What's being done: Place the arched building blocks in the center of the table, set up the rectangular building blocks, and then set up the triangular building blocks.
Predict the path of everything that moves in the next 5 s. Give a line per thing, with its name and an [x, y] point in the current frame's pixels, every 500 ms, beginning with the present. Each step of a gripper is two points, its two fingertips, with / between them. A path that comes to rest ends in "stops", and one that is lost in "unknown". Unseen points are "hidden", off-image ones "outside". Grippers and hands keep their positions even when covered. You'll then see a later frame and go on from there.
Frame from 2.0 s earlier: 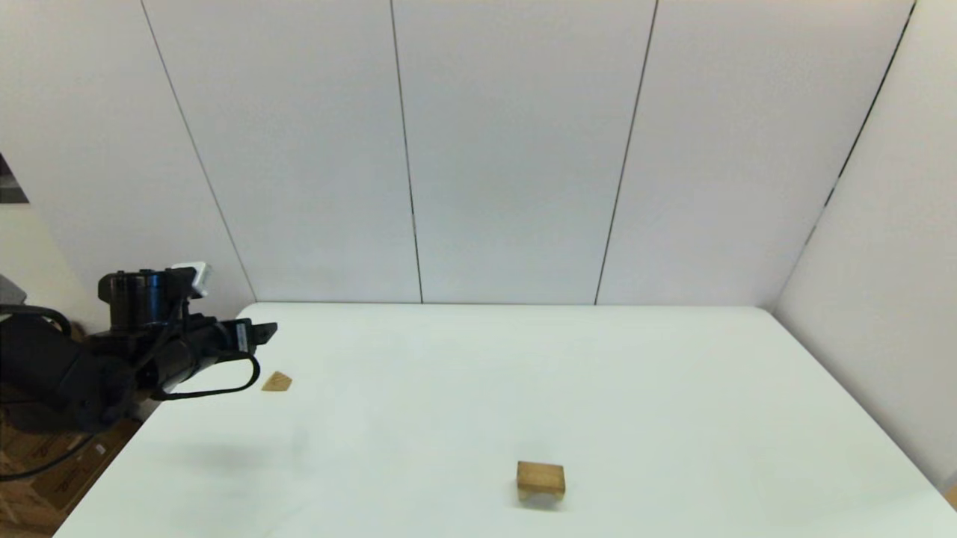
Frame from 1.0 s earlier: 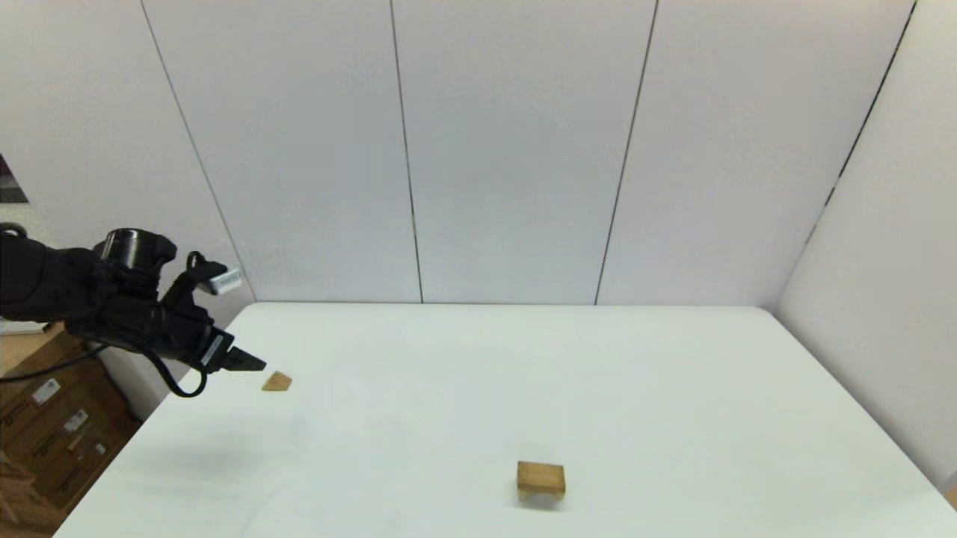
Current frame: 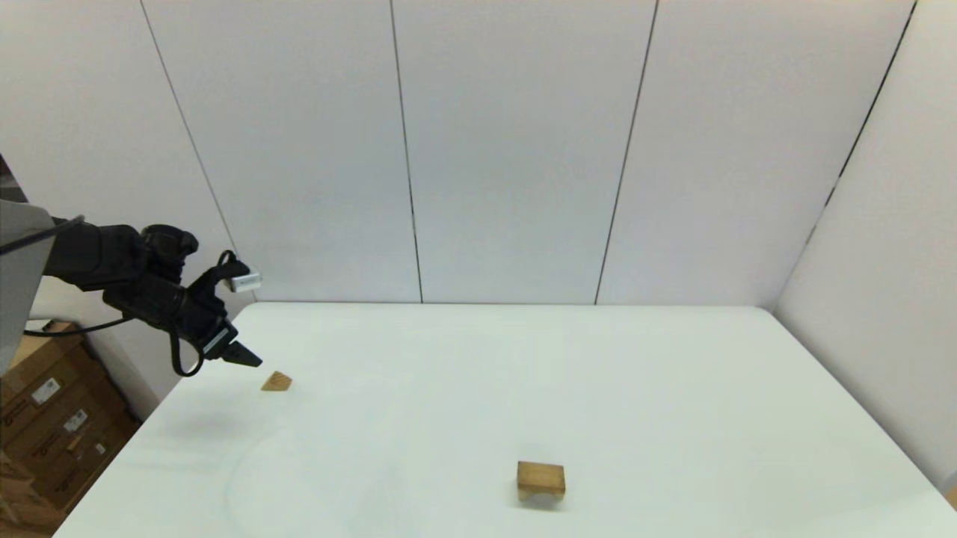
robot's left gripper: [234, 333]/[260, 363] [250, 348]/[268, 382] [251, 347]/[268, 383] [257, 348]/[275, 382] [263, 351]/[280, 386] [269, 358]/[283, 394] [276, 359]/[287, 396] [270, 354]/[277, 394] [264, 354]/[270, 394] [269, 354]/[275, 394] [273, 355]/[279, 395]

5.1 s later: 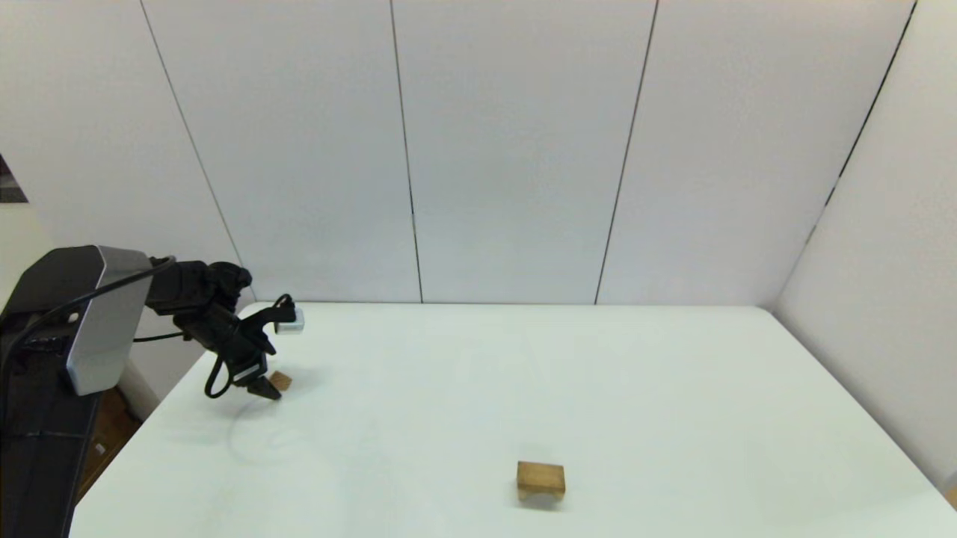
triangular wooden block: [277, 383] [277, 381] [278, 378] [282, 370] [342, 314] [457, 341] [511, 395] [538, 427] [555, 469] [551, 479] [539, 470]
robot's left gripper: [273, 355]/[280, 395] [273, 357]/[280, 396] [275, 366]/[279, 383] [276, 367]/[277, 375] [338, 310]/[340, 318] [459, 323]/[462, 334] [507, 382]/[509, 395] [539, 414]/[541, 429] [555, 455]/[557, 470] [550, 467]/[553, 482] [542, 464]/[545, 479]

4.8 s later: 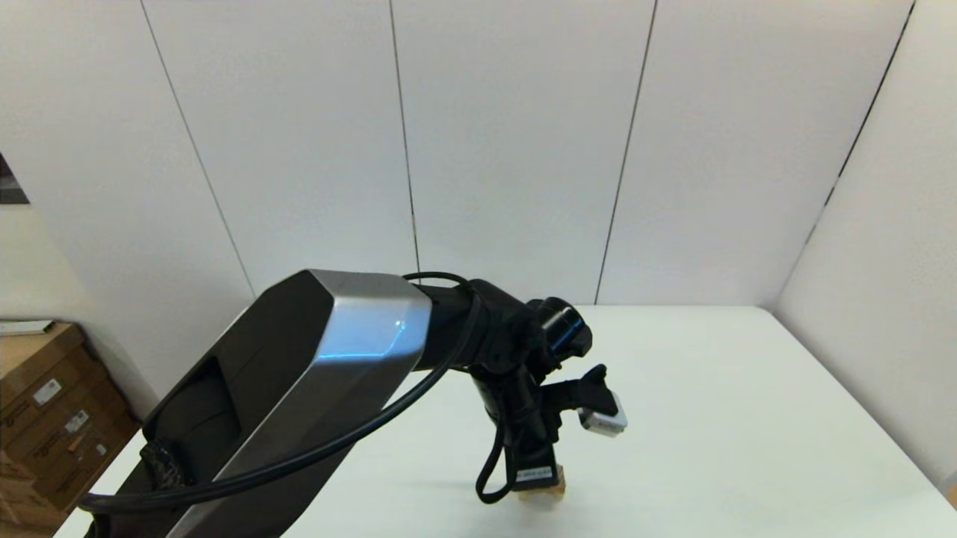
robot's left gripper: [542, 462]/[544, 477] [544, 464]/[547, 479] [544, 466]/[546, 481] [533, 457]/[535, 471] [536, 453]/[539, 467] [540, 459]/[543, 473] [540, 459]/[542, 473] [539, 458]/[541, 472] [538, 458]/[541, 472] [534, 450]/[538, 477] [535, 420]/[546, 474]

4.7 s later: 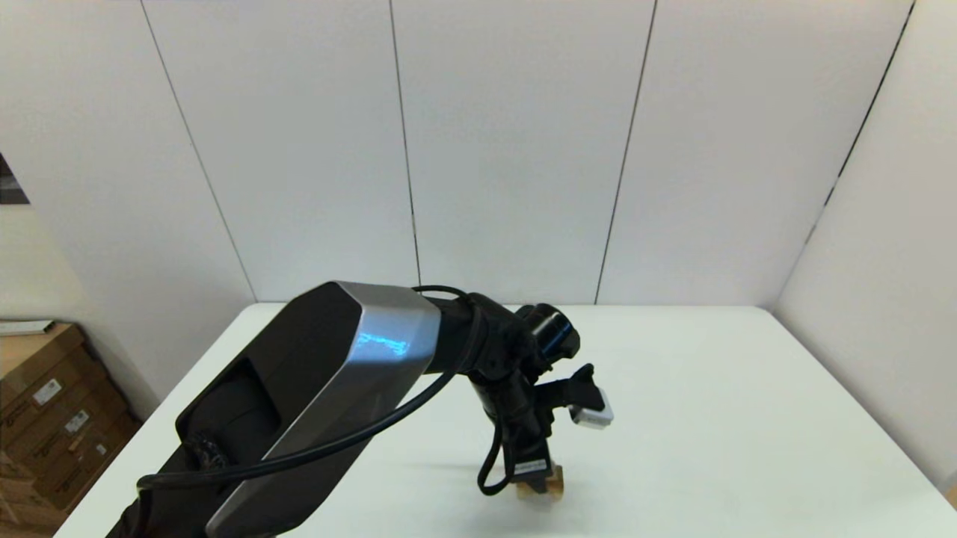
robot's left gripper: [534, 441]/[542, 483] [529, 378]/[544, 437] [437, 275]/[466, 350] [164, 148]/[244, 228] outside outside outside outside outside stops

